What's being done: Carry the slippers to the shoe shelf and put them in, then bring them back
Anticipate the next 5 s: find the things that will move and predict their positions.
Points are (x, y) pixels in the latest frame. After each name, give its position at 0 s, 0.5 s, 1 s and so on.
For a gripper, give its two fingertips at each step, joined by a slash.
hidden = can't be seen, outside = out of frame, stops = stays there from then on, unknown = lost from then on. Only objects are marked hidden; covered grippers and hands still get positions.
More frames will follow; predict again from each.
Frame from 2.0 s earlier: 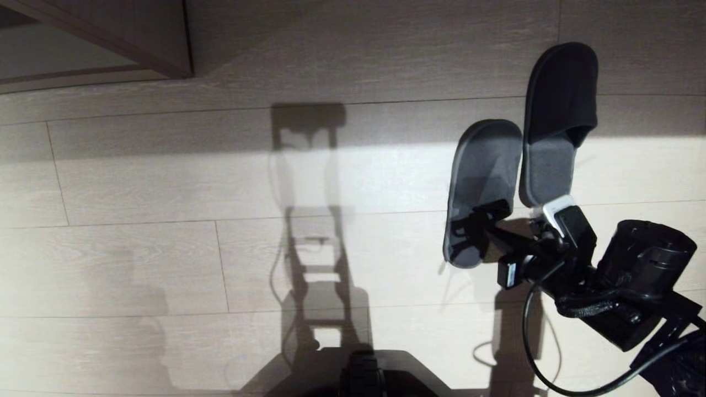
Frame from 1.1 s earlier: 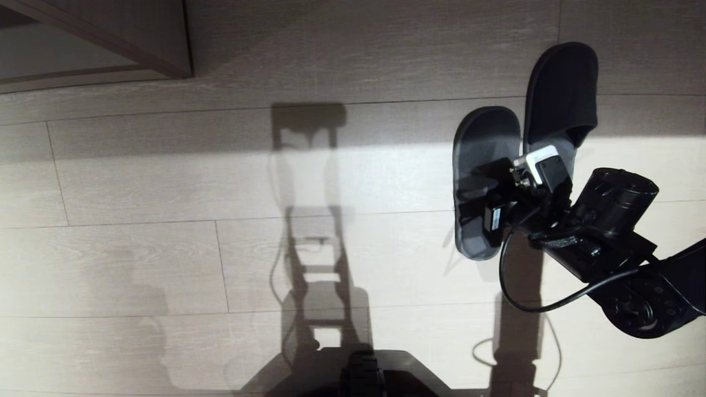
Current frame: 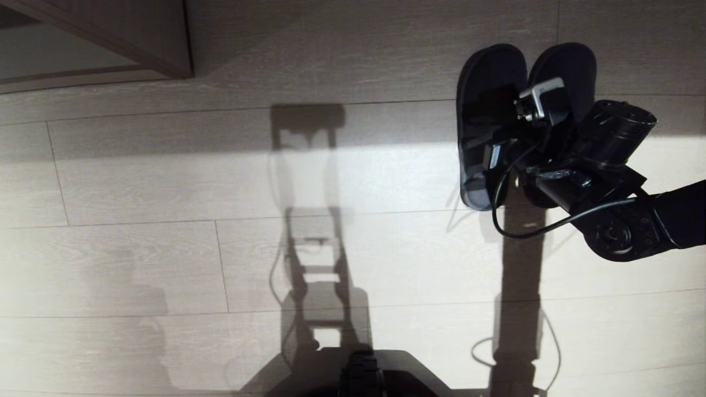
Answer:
dark gray slipper: (491, 126) (494, 121) (498, 117) (498, 117) (498, 117) (498, 117) (498, 117) (498, 117) (498, 117) (486, 129) (467, 152)
robot's right gripper: (493, 119)/(494, 119) (495, 112)/(496, 112) (504, 113)/(506, 112) (503, 139)/(505, 139) (514, 148)/(516, 147) (606, 143)/(608, 143) outside outside outside stops

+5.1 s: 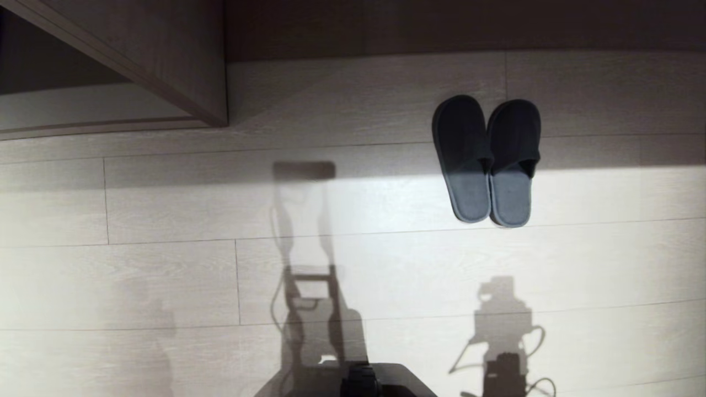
dark gray slipper: (462, 158) (451, 179) (441, 196) (434, 214) (428, 230) (424, 247) (421, 264) (418, 280) (416, 297) (414, 309) (412, 311)

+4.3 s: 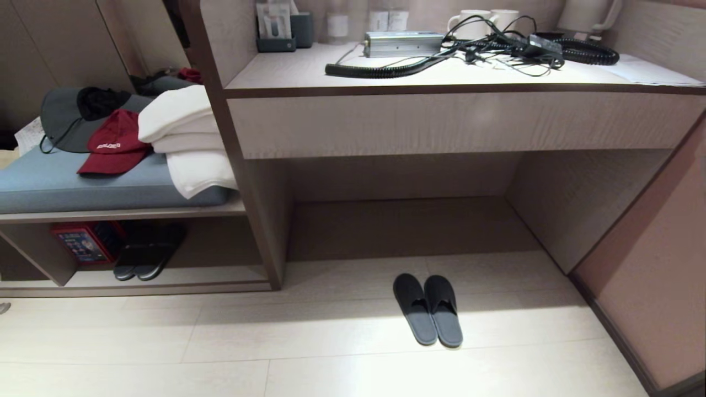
dark gray slipper: (415, 309) (413, 310) (411, 312) (409, 312) (405, 295) (402, 278) (399, 265) (399, 263) (400, 262) (417, 262) (435, 262)

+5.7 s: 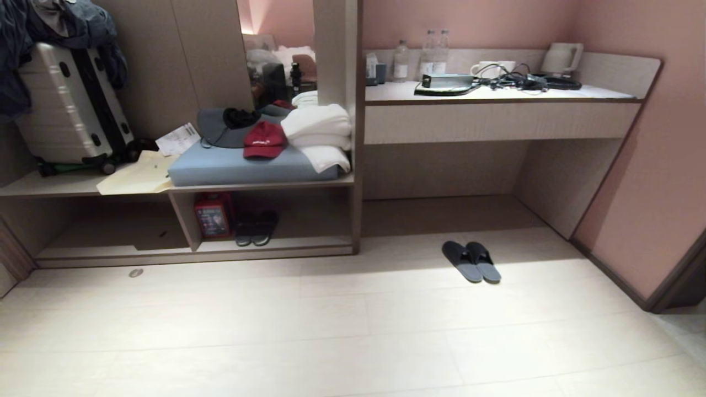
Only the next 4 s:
dark gray slipper: (462, 261) (467, 255) (470, 250) (465, 240) (460, 229) (454, 220) (453, 215) stops

